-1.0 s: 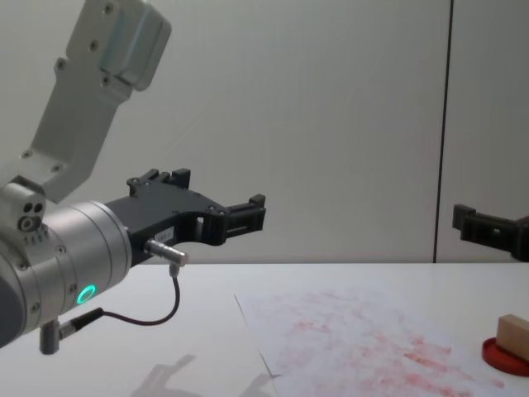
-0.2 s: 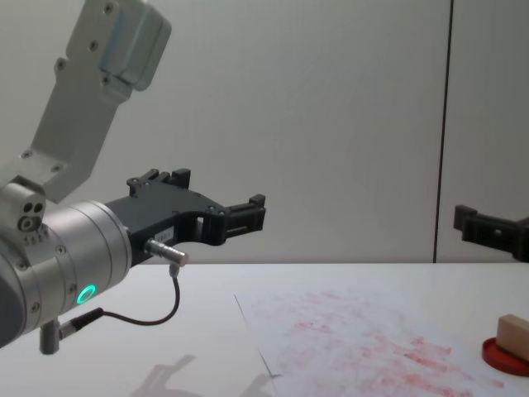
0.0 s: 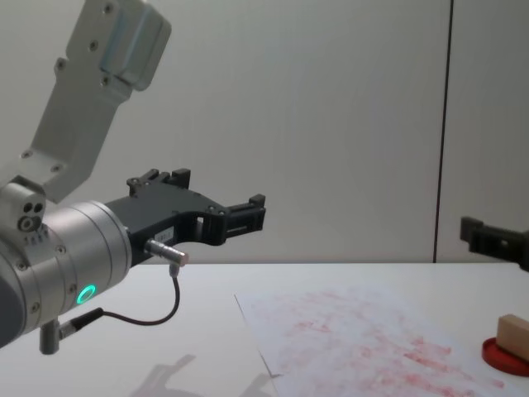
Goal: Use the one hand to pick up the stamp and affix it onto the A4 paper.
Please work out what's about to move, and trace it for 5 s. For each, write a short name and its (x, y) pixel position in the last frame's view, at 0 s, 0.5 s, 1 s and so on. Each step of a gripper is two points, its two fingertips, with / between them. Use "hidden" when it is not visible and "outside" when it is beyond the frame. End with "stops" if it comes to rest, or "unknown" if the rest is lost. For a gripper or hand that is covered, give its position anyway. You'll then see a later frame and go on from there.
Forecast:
wooden block stamp: (521, 337) (521, 337) (521, 337) (521, 337) (520, 337) (518, 335) (486, 311) (421, 302) (377, 327) (360, 360) (359, 379)
right gripper: (467, 229)/(527, 221) (490, 268)/(527, 260) (500, 299)/(527, 291) (498, 325)/(527, 317) (503, 330)/(527, 322) (512, 326)/(527, 322) (482, 302)/(501, 297) (418, 292)/(437, 287) (374, 317)/(393, 310) (356, 351)/(375, 342) (354, 371)/(373, 362)

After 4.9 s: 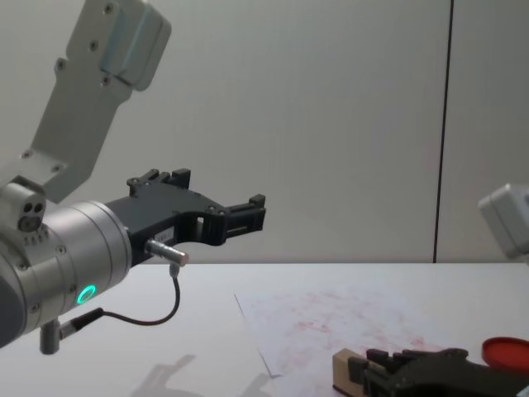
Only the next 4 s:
wooden block stamp: (359, 379) (360, 382) (380, 328) (407, 279) (466, 284) (505, 303) (517, 315) (515, 332) (514, 336)
right gripper: (354, 370)/(373, 361) (355, 375)/(374, 366) (377, 320)/(396, 314) (406, 271)/(425, 266) (464, 275)/(483, 270) (503, 296)/(522, 291) (513, 310)/(527, 305) (511, 326)/(527, 321) (501, 331)/(527, 324)

